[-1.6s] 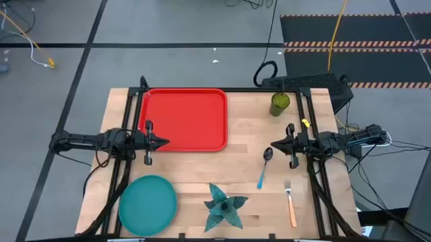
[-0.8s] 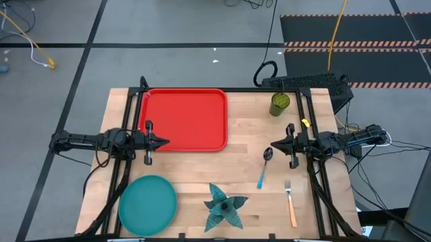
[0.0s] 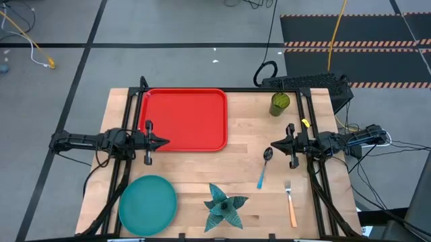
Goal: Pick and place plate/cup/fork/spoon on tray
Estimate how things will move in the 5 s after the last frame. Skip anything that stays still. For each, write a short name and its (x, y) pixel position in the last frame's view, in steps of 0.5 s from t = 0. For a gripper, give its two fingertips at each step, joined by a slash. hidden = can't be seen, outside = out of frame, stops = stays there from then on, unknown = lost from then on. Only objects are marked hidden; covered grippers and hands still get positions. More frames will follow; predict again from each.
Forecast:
robot's left gripper: (169, 142)/(169, 142) (169, 142)/(169, 142) (169, 142)/(169, 142) (169, 140)/(169, 141) (152, 117)/(151, 117) (141, 112)/(140, 112) (127, 96)/(127, 96) (165, 122)/(165, 122) (154, 165)/(154, 167) (148, 169)/(145, 177) (151, 173)/(150, 181)

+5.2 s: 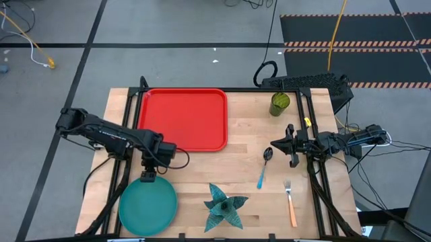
teal plate: (147, 205) (147, 205) (151, 208) (157, 207) (174, 189) (181, 168) (181, 146) (181, 123) (181, 119) stops
robot's left gripper: (152, 173)/(150, 180) (155, 173)/(154, 180) (154, 178)/(154, 178) (154, 181)/(154, 181) (161, 171)/(161, 171) (167, 132)/(167, 132) (159, 106)/(159, 106) (160, 105)/(160, 105) (158, 103)/(161, 105) (169, 105)/(174, 107) (176, 106)/(181, 110)

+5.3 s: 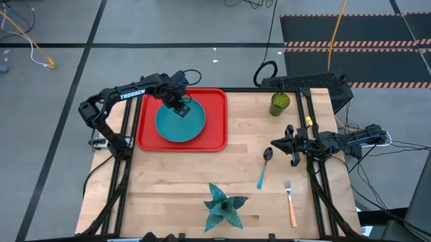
robot's left gripper: (176, 107)/(181, 111) (191, 113)/(195, 116) (196, 76)/(198, 79) (185, 70)/(184, 73) (182, 77)/(178, 81) (181, 92)/(176, 97) (159, 92)/(158, 99) (157, 90)/(160, 95) (166, 84)/(169, 88) stops
robot's right gripper: (271, 143)/(271, 143) (285, 131)/(285, 131) (296, 117)/(296, 117) (307, 111)/(307, 111) (320, 98)/(320, 98) (279, 93)/(280, 91) (259, 93)/(262, 91) (279, 98)/(283, 97) (283, 104)/(287, 103) (288, 102)/(293, 102) (285, 102)/(291, 102)

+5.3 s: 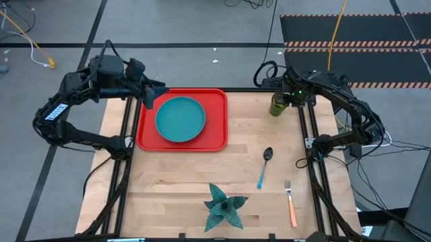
green translucent cup: (279, 104) (279, 104) (279, 104) (278, 107) (271, 109) (249, 94) (226, 85) (212, 94) (215, 92) (219, 93) (226, 103)
robot's left gripper: (165, 84)/(169, 89) (165, 84)/(168, 88) (163, 85)/(167, 89) (163, 85)/(167, 89) (164, 88)/(168, 92) (164, 88)/(168, 92) (167, 82)/(170, 88) (150, 92)/(153, 98) (149, 97)/(151, 103) (149, 89)/(153, 94) (177, 86)/(181, 92)
robot's right gripper: (284, 104)/(290, 104) (284, 97)/(290, 98) (283, 100)/(289, 100) (283, 107)/(288, 106) (281, 110)/(281, 110) (264, 99)/(264, 99) (233, 82)/(233, 82) (220, 90)/(220, 90) (222, 90)/(222, 90) (215, 87)/(215, 87) (218, 97)/(218, 97)

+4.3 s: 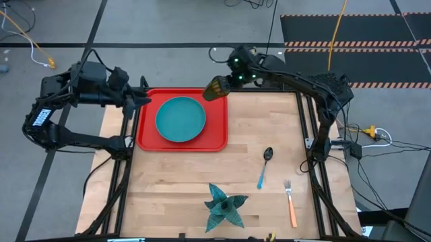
green translucent cup: (216, 89) (223, 99) (231, 108) (238, 118) (239, 118) (241, 117) (240, 114) (236, 107) (237, 102) (224, 94) (216, 95)
robot's left gripper: (148, 95)/(151, 100) (168, 84)/(172, 89) (184, 92)/(188, 98) (196, 98)/(198, 105) (203, 100)/(205, 106) (205, 100)/(206, 106) (205, 100)/(207, 107) (199, 103)/(201, 110) (198, 103)/(200, 110) (181, 88)/(184, 95) (165, 80)/(168, 87)
robot's right gripper: (223, 86)/(223, 86) (208, 88)/(208, 88) (229, 108)/(229, 108) (242, 111)/(242, 111) (250, 124)/(250, 124) (243, 110)/(243, 110) (244, 109)/(244, 109) (241, 101)/(241, 101) (241, 95)/(241, 95) (227, 92)/(227, 92) (222, 92)/(222, 92)

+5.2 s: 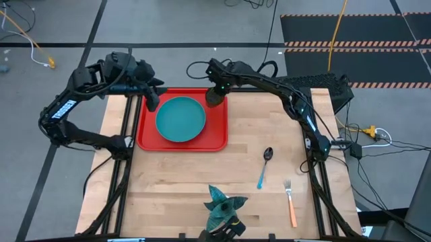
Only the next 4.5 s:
green translucent cup: (215, 97) (218, 100) (218, 105) (216, 108) stops
robot's left gripper: (163, 83)/(167, 90) (162, 85)/(166, 91) (162, 86)/(166, 92) (162, 86)/(166, 93) (163, 89)/(166, 96) (163, 90)/(166, 97) (163, 90)/(166, 97) (163, 90)/(166, 96) (166, 91)/(169, 97) (152, 103)/(157, 108)
robot's right gripper: (219, 91)/(219, 91) (223, 95)/(223, 95) (223, 101)/(224, 101) (220, 107)/(221, 106) (217, 106)/(219, 104) (216, 106)/(219, 103) (213, 102)/(216, 99) (211, 98)/(213, 95) (219, 99)/(220, 95) (236, 120)/(238, 117)

